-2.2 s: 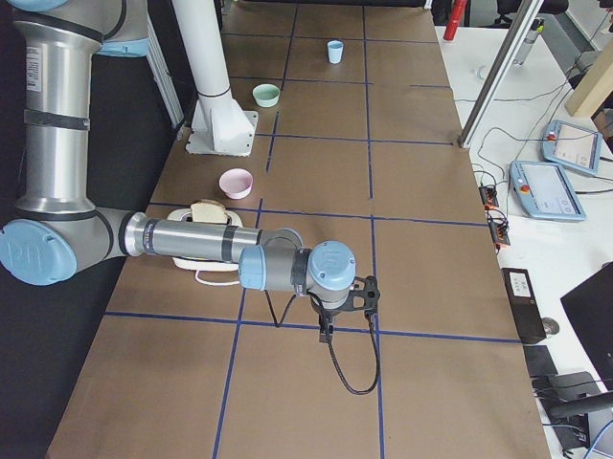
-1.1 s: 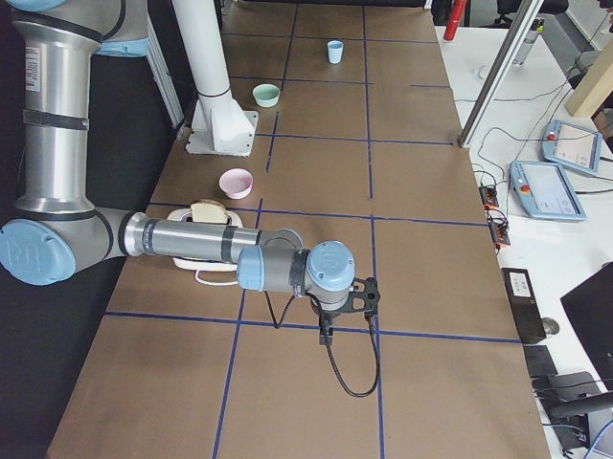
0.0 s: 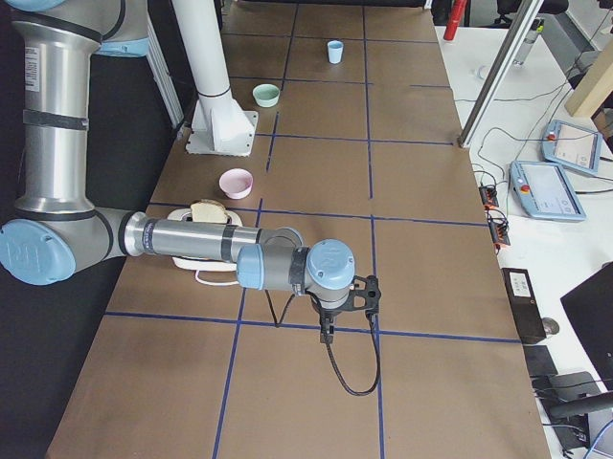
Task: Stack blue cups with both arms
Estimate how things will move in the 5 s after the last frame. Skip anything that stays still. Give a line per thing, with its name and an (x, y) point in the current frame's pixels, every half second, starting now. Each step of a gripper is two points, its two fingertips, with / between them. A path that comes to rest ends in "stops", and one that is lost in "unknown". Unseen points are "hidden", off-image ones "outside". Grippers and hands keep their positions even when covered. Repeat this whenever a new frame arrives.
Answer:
light blue cup: (335, 52) (335, 52) (335, 52) (335, 52) (335, 52) (335, 52) (336, 51) (336, 52) (338, 78) (338, 103) (332, 118)
robot's left gripper: outside/(336, 2) outside/(340, 0) (340, 13)/(342, 18) (333, 34)/(335, 40) (331, 41)/(333, 47) (333, 45)/(335, 52) (332, 51)/(333, 54) (334, 51)/(334, 51) (344, 57)/(345, 57) (334, 102)/(335, 102) (328, 121)/(328, 121)
robot's right gripper: (329, 298)/(327, 333) (329, 297)/(327, 332) (330, 294)/(329, 330) (331, 294)/(329, 329) (330, 295)/(329, 330) (330, 295)/(329, 330) (331, 294)/(330, 329) (335, 291)/(335, 327) (345, 281)/(347, 316) (356, 269)/(361, 303) (356, 266)/(362, 299)

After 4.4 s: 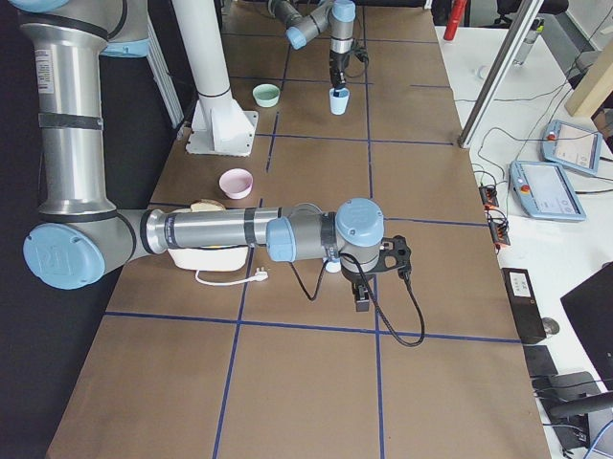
light blue cup: (339, 101) (333, 116) (328, 126) stops
light blue cup: (333, 258) (333, 258) (333, 258) (333, 258) (333, 258) (333, 258) (333, 258) (333, 258) (333, 258) (338, 243) (344, 220)
robot's left gripper: (336, 97)/(336, 98) (328, 120)/(329, 120) (326, 123)/(326, 124) (321, 118)/(326, 127) (322, 110)/(328, 120) (323, 76)/(329, 87) (323, 43)/(326, 53) (324, 24)/(326, 35) (324, 20)/(326, 31) stops
robot's right gripper: (355, 270)/(360, 304) (356, 266)/(362, 299) (356, 266)/(362, 299) (357, 265)/(362, 299) (356, 268)/(361, 301) (356, 262)/(359, 295) (349, 246)/(350, 276) (337, 245)/(337, 272) (333, 251)/(332, 277) (332, 258)/(332, 277) (336, 257)/(336, 258)

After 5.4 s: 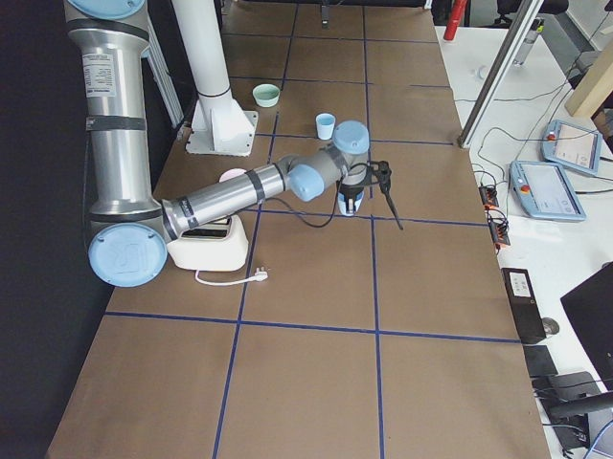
light blue cup: (350, 202) (342, 168) (335, 135) (327, 101) (326, 109) (326, 118) (326, 123) stops
robot's left gripper: (323, 19)/(324, 30) (326, 12)/(323, 24) (332, 0)/(328, 11) outside/(329, 10) outside/(331, 8) outside/(333, 5) outside/(335, 5) outside/(337, 0) outside/(339, 1) stops
robot's right gripper: (350, 205)/(350, 206) (352, 130)/(352, 131) (328, 108)/(328, 108) (325, 106)/(324, 106) (325, 111)/(325, 111) (325, 111)/(325, 112) (326, 105)/(324, 116) (332, 109)/(331, 127) (356, 137)/(360, 157) (368, 209)/(376, 236) (347, 269)/(348, 302)

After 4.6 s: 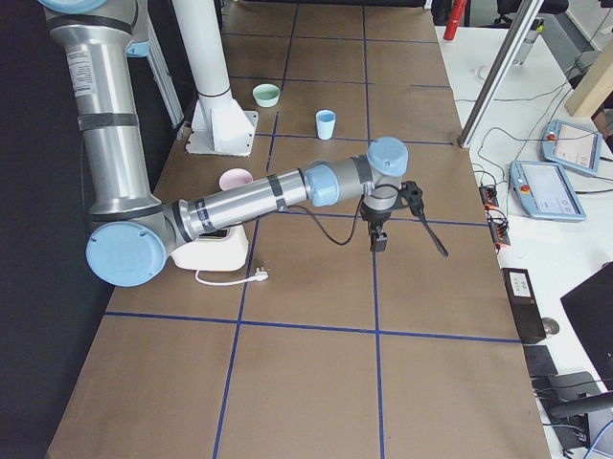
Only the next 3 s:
robot's right gripper: (365, 223)/(373, 251) (344, 274)/(344, 307) (332, 293)/(332, 328) (336, 293)/(335, 328) stops

